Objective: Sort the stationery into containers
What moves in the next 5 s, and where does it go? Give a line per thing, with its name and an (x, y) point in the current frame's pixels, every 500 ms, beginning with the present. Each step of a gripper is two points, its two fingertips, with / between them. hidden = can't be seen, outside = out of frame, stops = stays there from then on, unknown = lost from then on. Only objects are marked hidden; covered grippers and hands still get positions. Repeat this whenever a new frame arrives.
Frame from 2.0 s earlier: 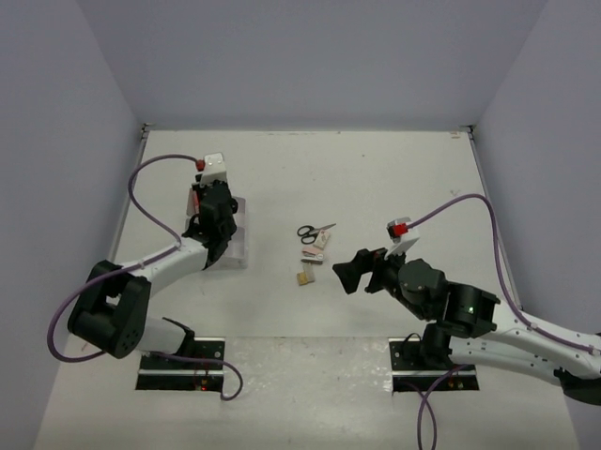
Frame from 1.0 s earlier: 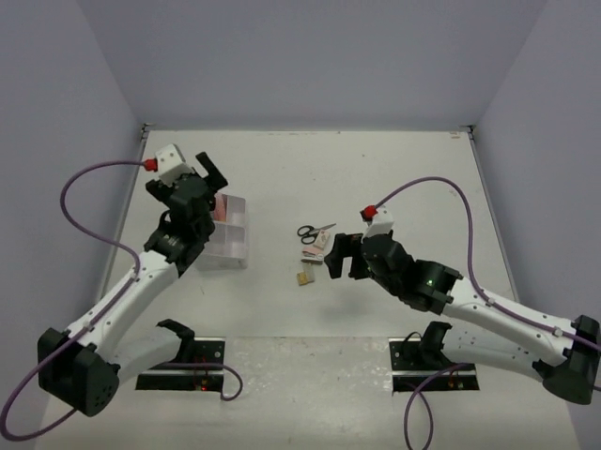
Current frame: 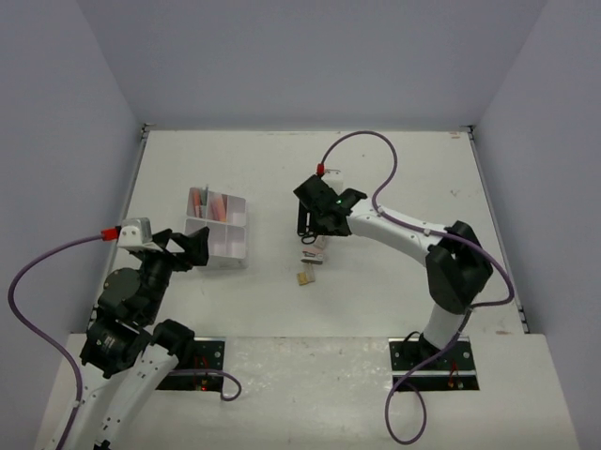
small white staple box: (322, 239) hidden hidden (260, 201) (240, 205) (231, 201) (235, 211) (236, 218) stops
robot's right gripper: (307, 228)/(334, 230) (315, 241)/(330, 244) (323, 240)/(331, 242) (278, 214)/(287, 215) (236, 210)/(244, 210) (229, 205)/(237, 206) (231, 211)/(239, 211) (227, 213)/(245, 214) (267, 215)/(287, 212) (304, 261)/(312, 260) (304, 268)/(313, 267)

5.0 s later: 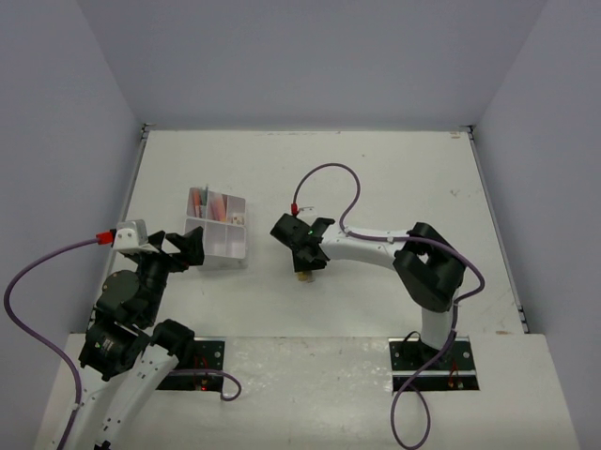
grey-white eraser: (309, 272) (309, 272) (309, 265) (314, 235) hidden hidden (303, 214) hidden hidden hidden hidden
robot's left gripper: (164, 230)/(199, 227) (164, 230)/(199, 227) (178, 227)/(212, 228) (272, 242)/(290, 254) (296, 238)/(309, 246) (312, 235)/(314, 236) (297, 219)/(298, 220) (206, 213)/(208, 213) (198, 226)/(200, 227) (195, 237)/(197, 238) (192, 239)/(201, 244)
robot's right gripper: (304, 267)/(313, 266) (305, 266)/(311, 266) (305, 257)/(311, 256) (313, 224)/(319, 225) (315, 221)/(320, 222) (311, 220)/(317, 221) (305, 216)/(337, 221) (348, 225)/(379, 231) (356, 226)/(386, 231) (353, 226)/(383, 230) (349, 225)/(378, 229)

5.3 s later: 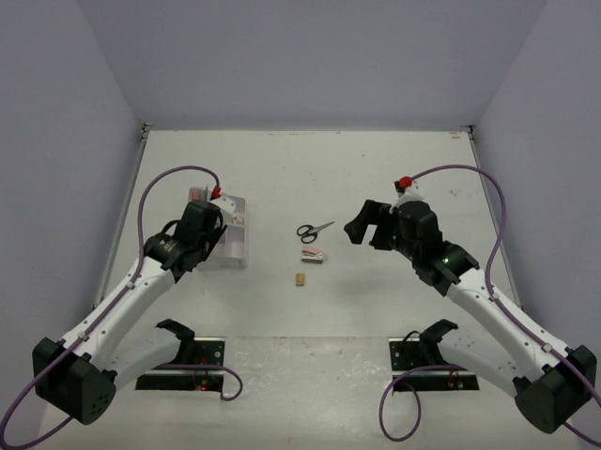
yellow eraser: (300, 279) (300, 279) (300, 279) hidden hidden hidden hidden hidden hidden (200, 246) hidden
robot's left gripper: (187, 235)/(200, 243) (205, 200)/(241, 207) (270, 257)/(299, 265) (290, 275)/(308, 280) (299, 278)/(303, 279) (248, 225)/(252, 227) (180, 215)/(184, 216) (192, 225)/(196, 226) (192, 228)/(201, 231) (180, 215)/(215, 223) (192, 223)/(227, 227)
robot's right gripper: (347, 226)/(375, 230) (349, 228)/(378, 231) (366, 226)/(398, 231) (368, 230)/(400, 235) (369, 230)/(401, 235) (370, 229)/(402, 234) (371, 230)/(403, 235) (371, 230)/(402, 235) (370, 229)/(402, 234) (358, 234)/(389, 235) (312, 259)/(338, 243)

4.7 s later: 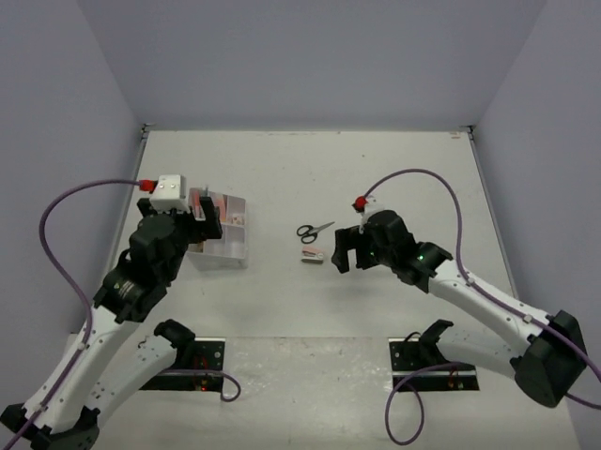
pink mini stapler: (313, 255) (313, 255) (313, 257) (312, 260) (293, 264) (293, 262) (296, 258) (290, 233) hidden hidden hidden
robot's left gripper: (179, 208)/(218, 208) (200, 221)/(234, 227) (207, 224)/(240, 231) (208, 224)/(242, 231) (271, 243)/(286, 242) (288, 249)/(294, 248) (294, 248)/(298, 248) (284, 224)/(290, 225) (228, 222)/(237, 223) (213, 223)/(222, 224) (201, 225)/(234, 228)
robot's right gripper: (333, 258)/(362, 249) (308, 258)/(329, 239) (308, 265)/(319, 249) (315, 268)/(321, 259) (290, 273)/(296, 262) (292, 265)/(299, 254) (293, 263)/(300, 253) (293, 259)/(321, 233) (326, 255)/(355, 233) (331, 261)/(360, 238) (327, 262)/(356, 240)

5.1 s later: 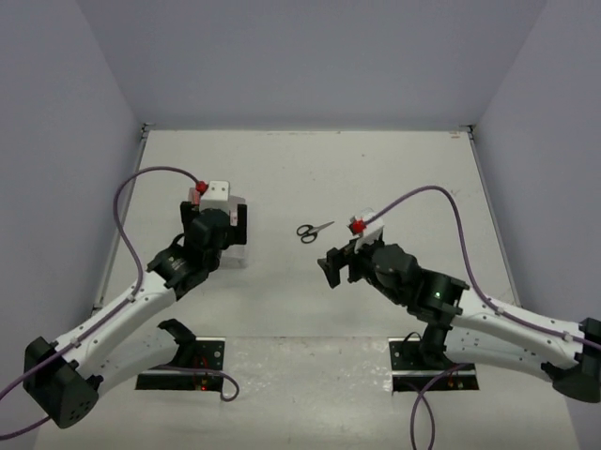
black-handled scissors: (314, 232) (314, 232) (313, 232) (312, 232) (309, 236) (306, 242) (305, 236) (301, 236) (299, 238) stops
robot's left gripper: (202, 219)/(238, 220) (189, 220)/(225, 220) (189, 232)/(224, 231) (188, 232)/(224, 232) (190, 232)/(225, 232) (250, 232)/(275, 243) (277, 242)/(292, 252) (286, 242)/(300, 253) (285, 241)/(301, 253) (287, 238)/(297, 245) (293, 241)/(294, 242)
robot's right gripper: (320, 259)/(349, 241) (301, 223)/(324, 228) (306, 236)/(320, 242) (312, 239)/(321, 244) (317, 242)/(317, 242) (316, 249)/(316, 249) (316, 242)/(316, 242) (310, 248)/(310, 248) (306, 252)/(306, 252) (303, 252)/(303, 252) (300, 251)/(300, 251)

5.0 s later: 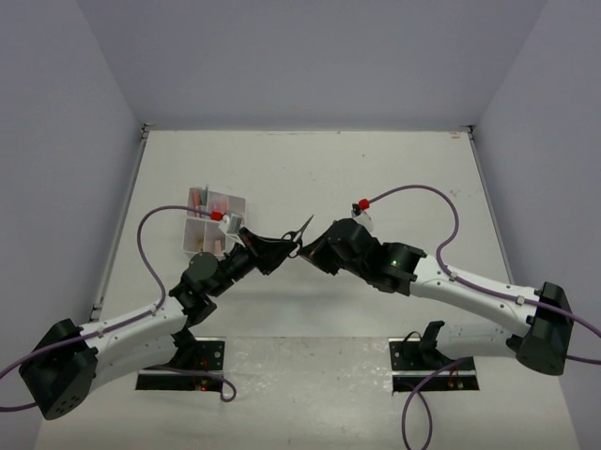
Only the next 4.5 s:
black-handled scissors: (296, 238) (293, 234) hidden hidden hidden hidden (236, 245) stops
robot's left gripper: (293, 241)/(295, 242) (289, 236)/(289, 236) (257, 220)/(257, 220) (240, 242)/(240, 242) (230, 236)/(230, 236) (231, 244)/(231, 244) (227, 240)/(241, 246) (210, 213)/(245, 223) (149, 208)/(192, 203) (122, 211)/(166, 200)
robot's right gripper: (300, 251)/(300, 251) (290, 242)/(311, 261) (337, 245)/(356, 265) (353, 253)/(373, 272) (357, 254)/(377, 274) (356, 255)/(377, 274) (355, 256)/(377, 275) (356, 246)/(386, 254) (422, 224)/(460, 229) (464, 226)/(504, 233)

